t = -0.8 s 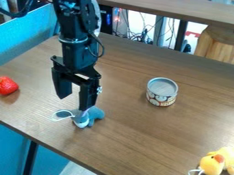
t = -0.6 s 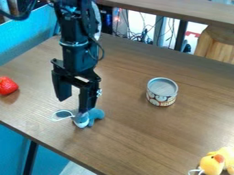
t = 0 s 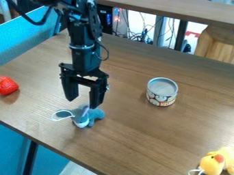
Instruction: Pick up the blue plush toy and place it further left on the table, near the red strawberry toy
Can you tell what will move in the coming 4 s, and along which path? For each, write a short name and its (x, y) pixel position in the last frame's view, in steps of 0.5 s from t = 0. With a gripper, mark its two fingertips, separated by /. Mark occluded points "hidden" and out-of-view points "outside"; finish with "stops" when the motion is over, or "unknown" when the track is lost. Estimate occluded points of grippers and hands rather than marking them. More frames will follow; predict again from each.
blue plush toy: (85, 115) (86, 114) (84, 112) (68, 107) (42, 99) (23, 96) (29, 106) (33, 109) (35, 111)
black robot gripper: (72, 99)/(95, 107) (78, 109)/(99, 115) (78, 106)/(94, 112) (64, 101)/(77, 107) (40, 95)/(51, 101) (22, 92)/(32, 98) (27, 103)/(37, 107) (19, 76)/(36, 86) (14, 60)/(35, 73)

